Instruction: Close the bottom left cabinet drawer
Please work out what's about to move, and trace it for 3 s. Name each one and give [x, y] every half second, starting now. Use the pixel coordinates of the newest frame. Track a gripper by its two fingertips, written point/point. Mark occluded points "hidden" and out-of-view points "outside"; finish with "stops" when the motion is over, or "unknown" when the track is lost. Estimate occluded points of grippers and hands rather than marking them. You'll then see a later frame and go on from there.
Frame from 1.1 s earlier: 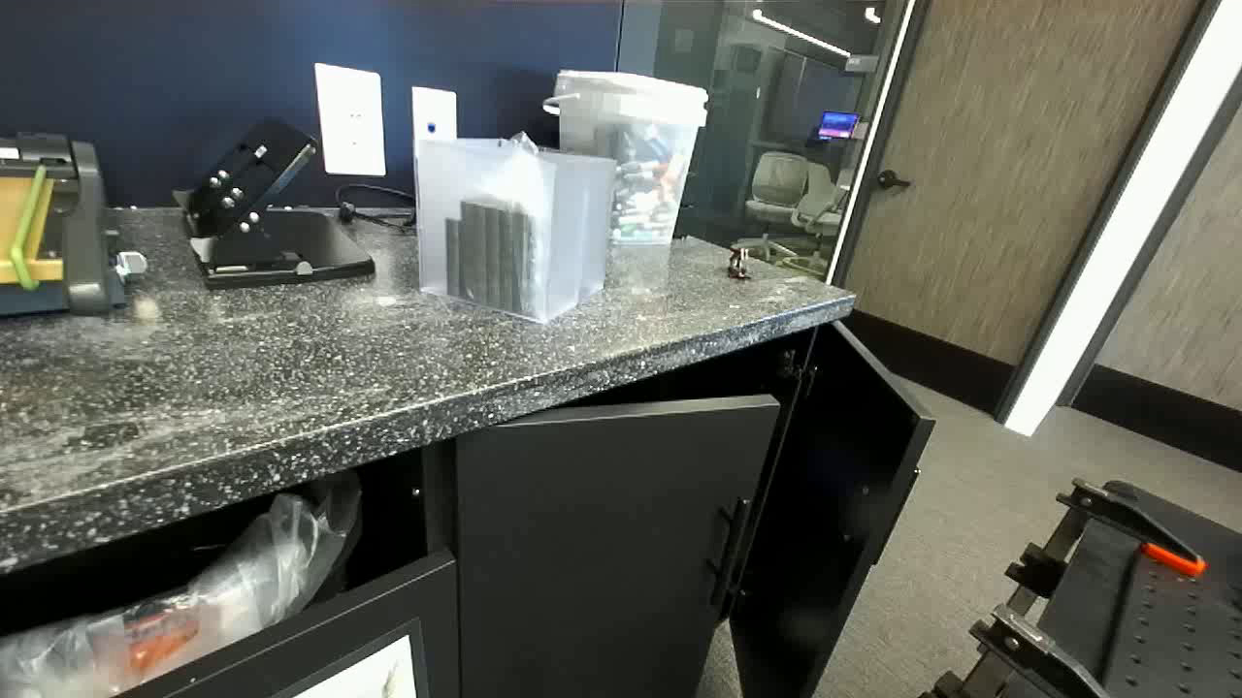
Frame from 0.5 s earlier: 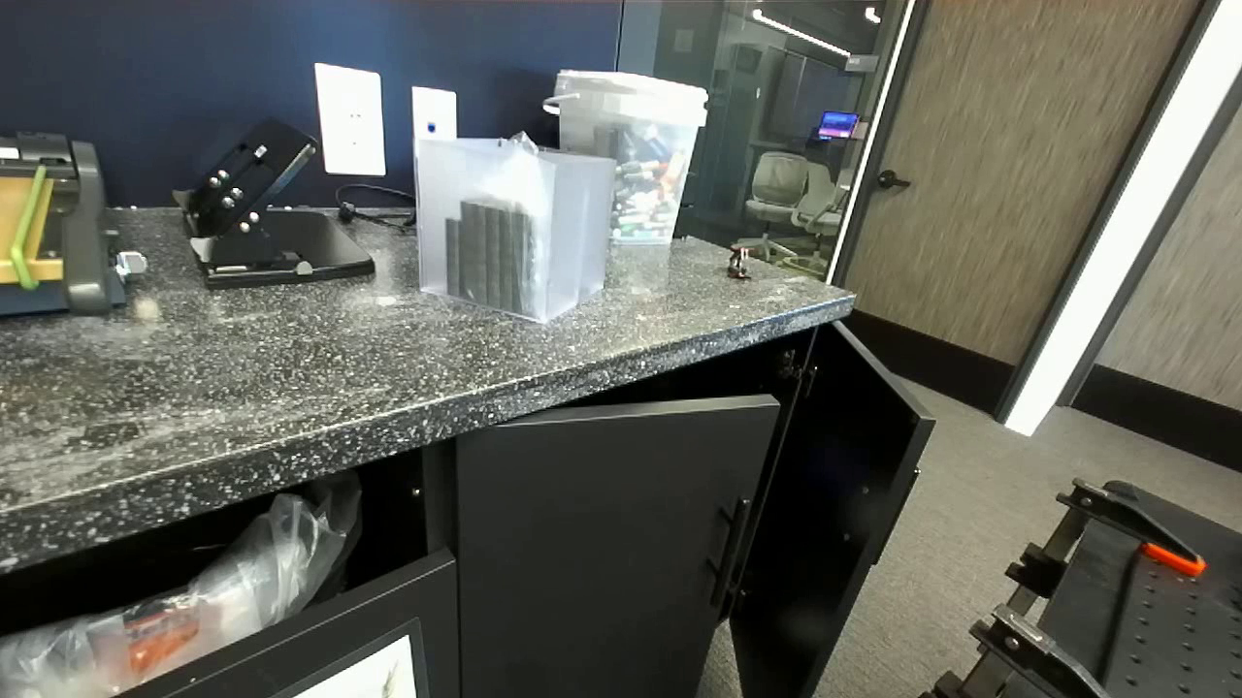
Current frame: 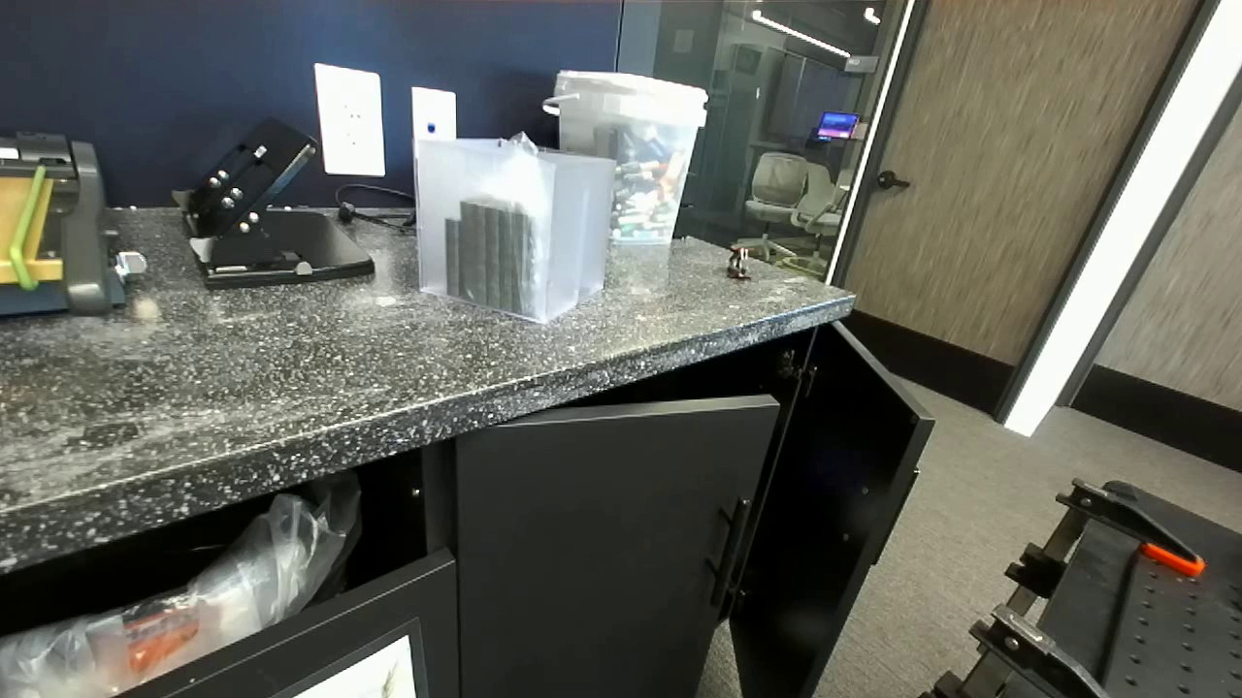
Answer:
black cabinet door: [602, 549] [602, 549] [602, 549] [602, 549] [596, 546] [579, 540] [569, 537]
robot gripper: outside outside outside [861, 488]/[946, 495] [747, 458]/[816, 473] [692, 442]/[756, 459] [673, 434]/[736, 452]

